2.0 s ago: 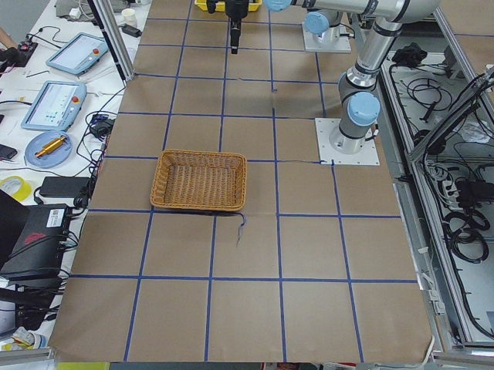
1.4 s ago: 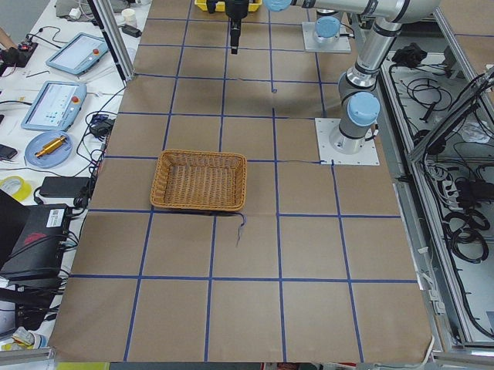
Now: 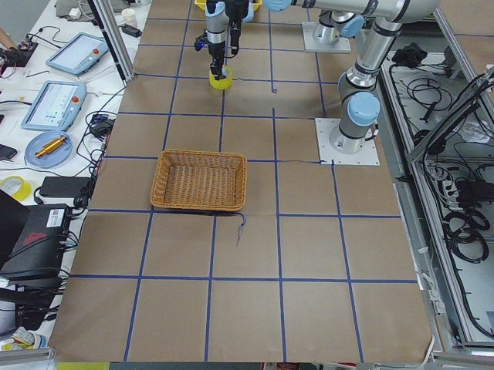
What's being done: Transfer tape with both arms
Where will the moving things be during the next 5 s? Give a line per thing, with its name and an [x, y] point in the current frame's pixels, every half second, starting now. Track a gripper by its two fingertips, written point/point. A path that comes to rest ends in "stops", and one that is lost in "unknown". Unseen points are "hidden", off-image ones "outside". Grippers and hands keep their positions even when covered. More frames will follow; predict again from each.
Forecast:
yellow tape roll: [221, 78] [220, 78] [220, 78] [217, 80] [214, 82] [210, 84] [208, 114] [205, 146] [200, 169] [198, 183] [198, 183]
right gripper: [234, 54]/[235, 50] [231, 68]/[233, 64] [228, 82]/[231, 77] [224, 87]/[227, 82] [220, 89]/[223, 84] [216, 90]/[218, 85] [206, 121]/[210, 117] [197, 153]/[202, 148] [195, 155]/[204, 143] [200, 141]/[210, 126] [213, 104]/[220, 94]

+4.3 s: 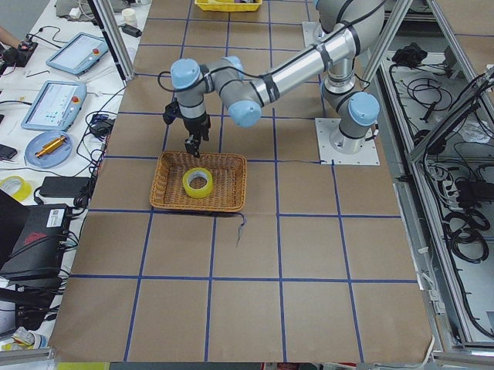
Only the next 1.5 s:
right gripper: [194, 156]/[205, 140] [207, 120]/[215, 108] [221, 83]/[225, 76] [232, 51]/[234, 48]

